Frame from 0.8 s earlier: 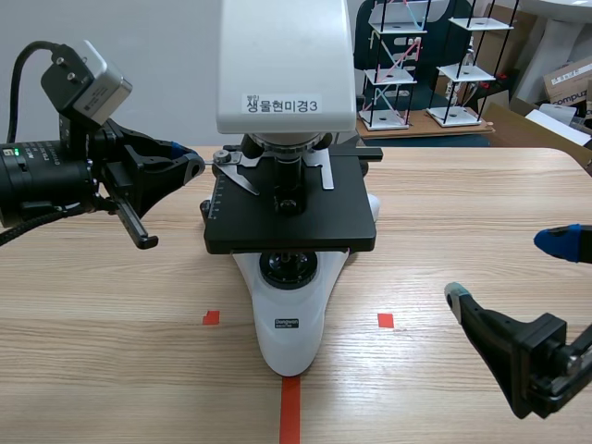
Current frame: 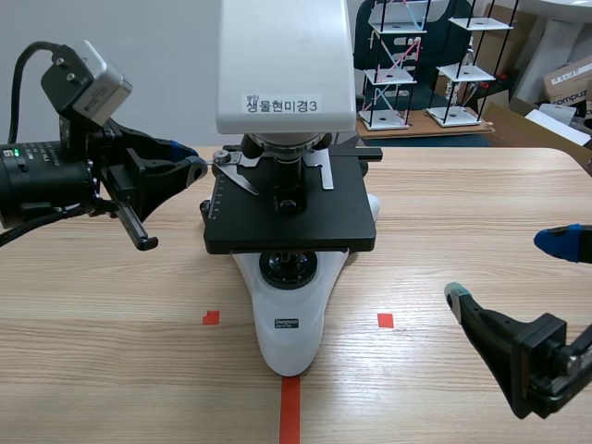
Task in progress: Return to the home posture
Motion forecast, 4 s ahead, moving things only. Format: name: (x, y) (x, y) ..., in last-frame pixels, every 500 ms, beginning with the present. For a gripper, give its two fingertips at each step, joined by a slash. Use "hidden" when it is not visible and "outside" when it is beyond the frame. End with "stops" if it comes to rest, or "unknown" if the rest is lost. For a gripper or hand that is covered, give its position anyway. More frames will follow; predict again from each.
left gripper: (200, 159)/(206, 166) (114, 171)/(152, 228) (59, 197)/(121, 287) (50, 234)/(123, 332) stops

